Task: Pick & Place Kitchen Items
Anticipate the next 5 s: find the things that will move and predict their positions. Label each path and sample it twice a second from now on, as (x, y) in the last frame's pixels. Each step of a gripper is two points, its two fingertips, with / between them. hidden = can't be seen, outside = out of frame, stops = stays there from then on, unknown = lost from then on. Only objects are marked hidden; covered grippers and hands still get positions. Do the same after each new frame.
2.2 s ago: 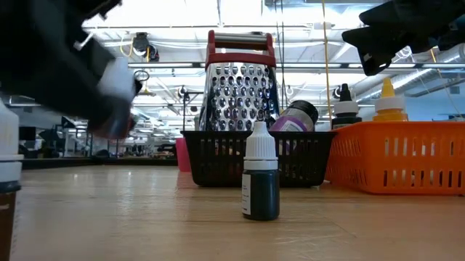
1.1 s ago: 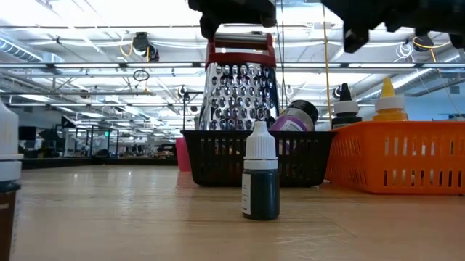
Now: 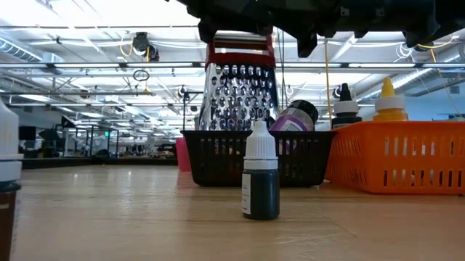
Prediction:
dark red dropper bottle with white cap: (264, 18) (263, 19) (281, 17) (334, 25) (387, 36) (385, 62) hidden hidden hidden hidden hidden
dark green dropper bottle with white cap: (260, 174) (260, 174) (260, 174) (260, 174) (260, 174) (260, 174) (260, 174) (258, 174) (252, 175) (250, 174) (250, 166)
robot's left gripper: (269, 26)/(270, 22) (268, 27)/(270, 23) (265, 34)/(269, 21) (262, 36)/(266, 22) (262, 26)/(264, 10) (262, 16)/outside (258, 23)/outside (264, 115)/(246, 100) (295, 158)/(279, 145) (290, 167)/(277, 161) (294, 158)/(290, 156)
robot's right gripper: (258, 10)/(257, 17) (258, 12)/(258, 15) (269, 12)/(268, 15) (342, 12)/(339, 16) (378, 24)/(373, 28) (376, 35)/(363, 46) (376, 34)/(363, 45) (375, 29)/(363, 41) stops

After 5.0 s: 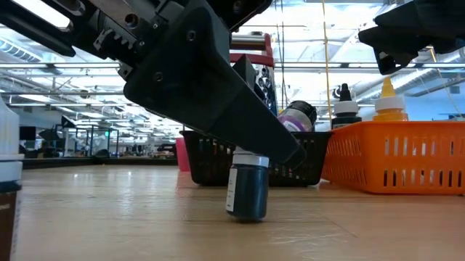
dark green dropper bottle with white cap: (249, 173) (262, 64) (288, 7) (308, 1) (387, 25) (396, 73) hidden hidden hidden hidden hidden
robot's left gripper: (294, 158)/(290, 156) (300, 53)/(297, 46) outside outside (405, 5)/outside (420, 53)/(429, 45) (416, 57)/(428, 48) (409, 47)/(420, 38) (407, 52)/(418, 41) (398, 51)/(410, 40) (405, 31)/(418, 18)
robot's right gripper: (375, 26)/(362, 37) (374, 23)/(362, 35) (373, 16)/(361, 28) (372, 16)/(359, 27) (371, 13)/(358, 25) (371, 13)/(358, 25) (371, 13)/(358, 25) outside outside outside outside

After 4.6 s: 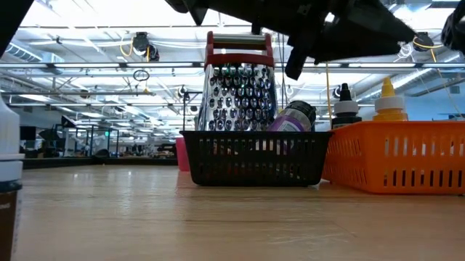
robot's left gripper: (399, 45)/(412, 34) (406, 30)/(419, 17) (405, 32)/(419, 19) (406, 32)/(419, 18) (407, 32)/(421, 18) (407, 32)/(421, 19) (406, 34)/(420, 21) (405, 36)/(419, 23) (405, 38)/(418, 25) (404, 40)/(417, 27) (403, 43)/(416, 31)

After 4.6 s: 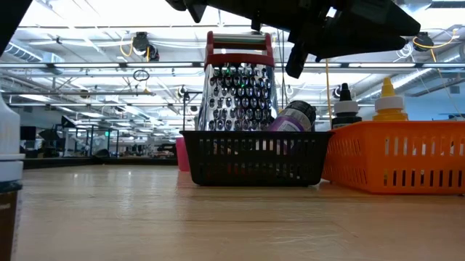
smoked paprika tin: hidden hidden hidden (457, 29) (433, 28) (410, 28) (391, 24) (288, 50) (249, 83) (231, 116) (233, 122)
robot's left gripper: (404, 40)/(417, 27) (404, 42)/(417, 30) (408, 33)/(422, 20) outside (412, 13)/outside (401, 18)/outside (391, 22)/outside (280, 47)/(299, 37) (231, 79)/(247, 77) (235, 109)/(251, 108) (232, 119)/(249, 116)
robot's right gripper: outside outside outside outside outside/(441, 39) (450, 3)/(406, 36) outside/(411, 34) outside/(433, 24) outside/(443, 22) outside/(440, 22) outside/(440, 22)

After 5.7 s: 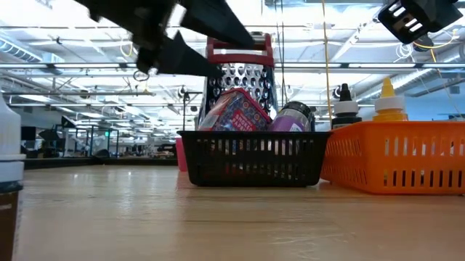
brown dropper bottle with white cap: (6, 185) (6, 185) (6, 185) (6, 185) (8, 184) (13, 182) (61, 163) (215, 122) hidden hidden hidden
robot's left gripper: (222, 72)/(253, 45) (189, 45)/outside (163, 88)/outside (137, 155)/outside (153, 243)/(36, 124) outside (144, 242)/(130, 248) (291, 131)/(299, 123) (377, 69)/(385, 58) (392, 70)/(401, 65) (384, 76)/(395, 70)
robot's right gripper: outside/(440, 22) outside/(439, 20) outside/(437, 16) outside/(425, 21) outside/(423, 20) outside/(423, 20) outside/(426, 42) stops

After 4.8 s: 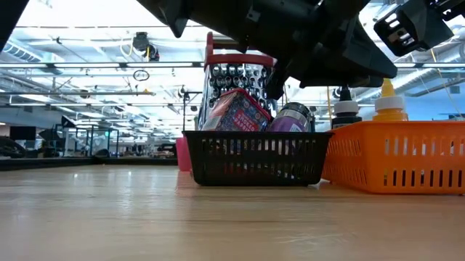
robot's left gripper: (386, 75)/(393, 71) (382, 69)/(394, 62) (378, 71)/(389, 63) (375, 73)/(395, 59) (380, 48)/(415, 19) outside (164, 9)/outside (124, 63)/(125, 53) (118, 82)/(117, 70) (116, 92)/(116, 81) (117, 91)/(116, 80)
robot's right gripper: outside/(426, 44) outside/(426, 44) outside/(426, 44) outside/(426, 44) outside/(424, 38) outside/(417, 3) outside/(425, 6) outside/(422, 2) (425, 20)/(397, 36) (422, 50)/(395, 61) (422, 50)/(395, 62)

